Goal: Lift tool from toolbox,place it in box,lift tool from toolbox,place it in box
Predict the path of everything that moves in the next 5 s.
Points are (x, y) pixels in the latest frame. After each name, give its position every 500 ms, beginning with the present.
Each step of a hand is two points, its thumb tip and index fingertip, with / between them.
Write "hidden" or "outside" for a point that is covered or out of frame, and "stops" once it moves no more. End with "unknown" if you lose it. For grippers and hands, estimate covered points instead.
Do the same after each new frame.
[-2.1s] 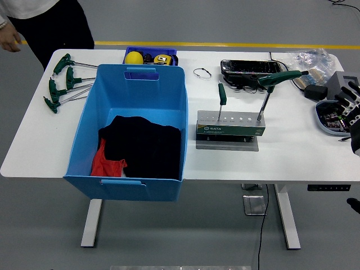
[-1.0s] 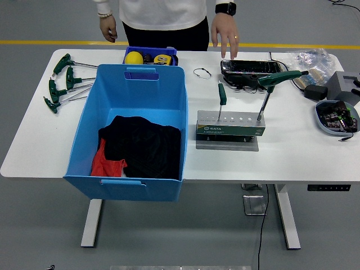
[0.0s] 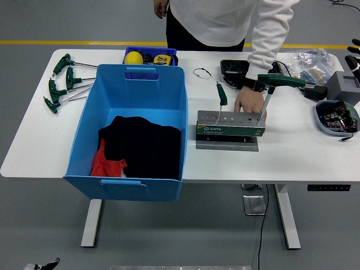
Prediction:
large green T-handle hex key: (276, 94) (276, 93) (276, 93) (276, 93) (276, 93) (275, 93) (274, 93) (274, 93) (273, 93) (272, 91) (276, 82)
right robot hand: (346, 57)/(352, 41) (287, 71)/(298, 39) (254, 90)/(263, 55) (262, 98)/(271, 66) (262, 100)/(270, 68) (259, 99)/(269, 69) (257, 99)/(268, 69) (255, 98)/(268, 70) (253, 97)/(268, 70) (254, 94)/(269, 68) (261, 83)/(276, 58)
left robot hand: (59, 259)/(53, 269) (61, 253)/(54, 268) (62, 249)/(54, 266) (62, 247)/(54, 264) (61, 248)/(53, 265) (61, 247)/(53, 264) (61, 247)/(53, 264) (61, 248)/(53, 264) stops
human hand on the right: (236, 114)/(247, 120) (236, 114)/(247, 120) (236, 114)/(247, 120) (236, 114)/(247, 120) (236, 114)/(247, 120) (236, 114)/(247, 120) (236, 113)/(247, 120) (236, 113)/(248, 120) (236, 113)/(248, 119) (235, 111)/(248, 116) (229, 108)/(239, 115)

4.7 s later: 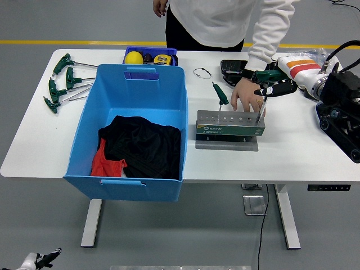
large green T-handle hex key: (272, 89) (278, 77) (287, 61) (283, 37) (238, 39) (177, 86) (157, 125) (170, 133) (183, 147) (180, 149) (181, 143)
blue plastic bin: (131, 132) (131, 132) (131, 132) (131, 132) (131, 132) (131, 132) (131, 132) (131, 132) (136, 134) stops
right robot hand: (254, 92)/(269, 66) (266, 76)/(280, 53) (276, 55)/(291, 35) (271, 26)/(291, 12) (227, 29)/(247, 15) (163, 83)/(177, 57) (151, 126)/(151, 100) (151, 129)/(147, 105) (151, 127)/(147, 108) (154, 121)/(155, 102) (158, 115)/(161, 95)
left robot hand: (61, 249)/(52, 265) (60, 251)/(52, 267) (59, 253)/(51, 269) (58, 254)/(50, 269) (58, 255)/(50, 269) (57, 253)/(49, 269) (57, 253)/(49, 269) stops
human hand on the left: (164, 14)/(160, 17) (164, 14)/(161, 17) (165, 15)/(161, 17) (165, 14)/(162, 17) (166, 13)/(163, 16) (166, 13)/(163, 16) (166, 14)/(163, 16) (166, 15)/(163, 17) (166, 16)/(162, 19) (139, 38)/(137, 47) (145, 115)/(139, 121)
human hand on the right: (235, 110)/(247, 115) (225, 107)/(233, 115) (215, 106)/(221, 114) (208, 109)/(215, 115) stops

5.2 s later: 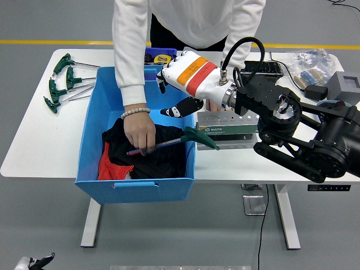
large green T-handle hex key: (181, 141) (120, 161) stops
small green T-handle hex key: (223, 105) (223, 105) (223, 105) (223, 105) (223, 105) (223, 105) (223, 105) (223, 105) (225, 106) (230, 108) (232, 103)
grey and green metal tool rack: (230, 129) (230, 129) (230, 129) (230, 129) (230, 129) (230, 129) (230, 129) (230, 129) (232, 130) (237, 132) (238, 132)
right robot hand: (160, 112)/(163, 93) (163, 111)/(166, 92) (175, 113)/(177, 94) (185, 115)/(187, 96) (202, 120)/(204, 103) (211, 124)/(213, 107) (217, 125)/(218, 108) (221, 126)/(222, 110) (224, 128)/(226, 111) (227, 129)/(232, 113) (224, 122)/(232, 105)
left robot hand: (54, 254)/(46, 269) (55, 253)/(47, 269) (55, 252)/(47, 269) (55, 249)/(47, 266) (56, 246)/(48, 263) (57, 245)/(48, 261) stops
human hand on the left: (151, 151)/(144, 155) (131, 129)/(124, 134) (131, 39)/(129, 44) outside outside outside outside outside outside outside outside
human hand on the right: (208, 111)/(215, 116) (209, 111)/(215, 116) (209, 111)/(216, 116) (209, 111)/(216, 116) (210, 111)/(216, 116) (210, 111)/(216, 116) (211, 111)/(217, 116) (212, 111)/(217, 116) (214, 111)/(220, 117) (218, 112)/(224, 117) (221, 110)/(226, 117)

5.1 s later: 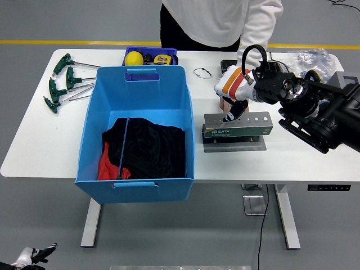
small green T-handle hex key: (232, 102) (233, 91) (221, 81) (189, 87) (157, 113) (150, 168) (144, 171) stops
right robot hand: (223, 120)/(232, 103) (219, 109)/(230, 91) (201, 94)/(215, 74) (170, 97)/(185, 77) (143, 125)/(153, 105) (137, 151)/(121, 120) (152, 140)/(119, 98) (190, 108)/(179, 60) (254, 80)/(259, 43) (321, 79)/(312, 55) (341, 68)/(346, 62)
left robot hand: (57, 244)/(48, 260) (55, 247)/(46, 263) (53, 249)/(45, 266) (54, 250)/(45, 267) (54, 250)/(46, 267) (56, 248)/(47, 265) (56, 247)/(48, 265) (57, 249)/(48, 266) (57, 251)/(49, 268) (58, 255)/(50, 269) (58, 258)/(51, 269)
human hand on the right: (221, 110)/(226, 117) (221, 109)/(227, 116) (207, 82)/(211, 90) (160, 40)/(163, 47) (93, 28)/(96, 30) outside outside outside outside outside outside

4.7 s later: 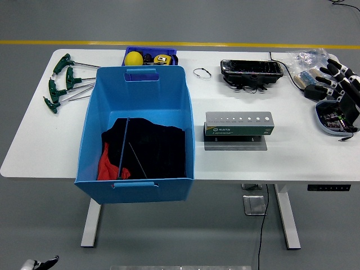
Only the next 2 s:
right robot hand: (328, 66)/(327, 60) (349, 70)/(359, 63) (350, 70)/(359, 63) (349, 68)/(358, 62) (345, 63)/(352, 56)

